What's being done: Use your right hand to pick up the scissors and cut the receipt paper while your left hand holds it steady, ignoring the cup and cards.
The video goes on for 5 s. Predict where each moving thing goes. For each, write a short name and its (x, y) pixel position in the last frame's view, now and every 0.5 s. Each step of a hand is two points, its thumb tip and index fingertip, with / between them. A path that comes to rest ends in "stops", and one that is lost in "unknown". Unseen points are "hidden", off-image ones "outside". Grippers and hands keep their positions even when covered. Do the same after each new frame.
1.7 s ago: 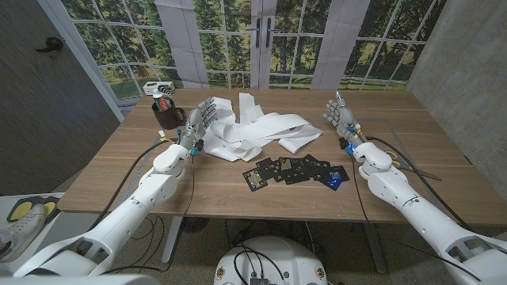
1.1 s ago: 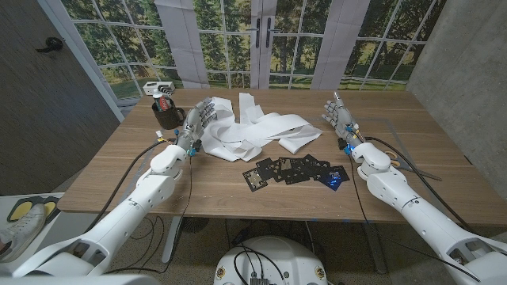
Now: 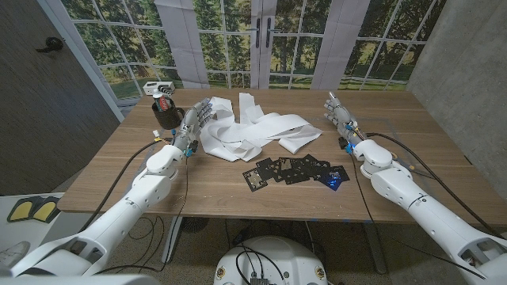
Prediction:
right robot hand: (330, 93)/(327, 101) (328, 93)/(327, 100) (326, 95)/(329, 100) (326, 99)/(332, 99) (326, 104)/(336, 99) (328, 105)/(340, 98) (330, 106)/(343, 97) (333, 107)/(347, 98) (338, 109)/(353, 98) (343, 110)/(359, 99) (347, 112)/(363, 100)

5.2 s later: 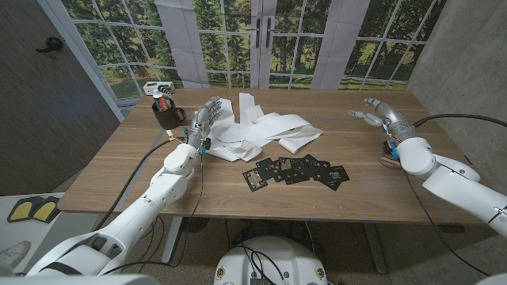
right robot hand: (349, 112)/(364, 101) (350, 114)/(366, 102) (352, 115)/(367, 104) (355, 117)/(371, 107) (358, 119)/(374, 109) (361, 121)/(377, 110) (365, 122)/(381, 111) (368, 124)/(384, 112) (369, 124)/(385, 113) (371, 125)/(387, 114) (373, 128)/(389, 116)

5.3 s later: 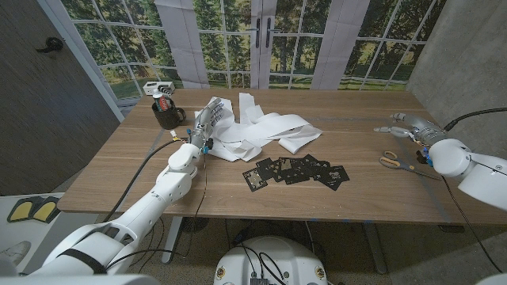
right robot hand: (375, 130)/(391, 117) (377, 131)/(391, 120) (380, 133)/(392, 122) (382, 136)/(393, 125) (384, 139)/(394, 128) (386, 141)/(396, 130) (388, 143)/(397, 131) (390, 145)/(399, 132) (394, 147)/(401, 133) (398, 150)/(403, 134) (399, 152)/(404, 136)

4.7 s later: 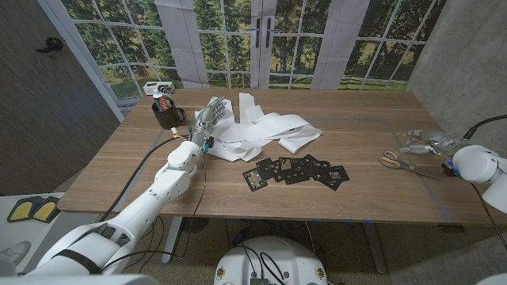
right robot hand: (399, 150)/(404, 135) (399, 153)/(404, 137) (400, 155)/(404, 139) (400, 158)/(405, 141) (399, 160)/(405, 142) (399, 162)/(406, 144) (399, 165)/(407, 146) (401, 167)/(407, 148) stops

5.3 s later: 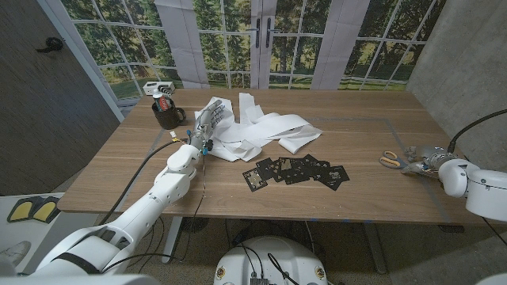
orange and grey scissors: (406, 165) (406, 165) (406, 165) (406, 165) (406, 165) (405, 164) (405, 164) (405, 165) (406, 165) (403, 160) (401, 154)
right robot hand: (401, 172)/(405, 151) (402, 172)/(404, 153) (401, 171)/(402, 153) (401, 169)/(400, 154) (403, 169)/(400, 151) (403, 167)/(401, 149) (402, 167)/(400, 148) (403, 168)/(399, 149) (403, 170)/(398, 150) (403, 165)/(398, 142) (402, 159)/(397, 135)

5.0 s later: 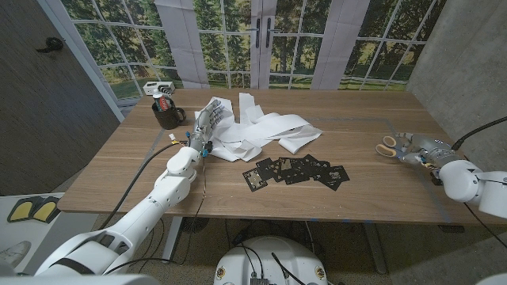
orange and grey scissors: (401, 154) (395, 142) (391, 134) (385, 128) (379, 122) (373, 116) (369, 111) (366, 107) (363, 101) (360, 97) (359, 96)
right robot hand: (402, 159)/(397, 135) (394, 146)/(391, 122) (391, 139)/(385, 115) (387, 134)/(380, 109) (384, 128)/(374, 102) (377, 123)/(369, 96) (370, 119)/(365, 93) (366, 116)/(364, 91) (363, 112)/(364, 88) (359, 108)/(363, 86) (356, 107)/(362, 85)

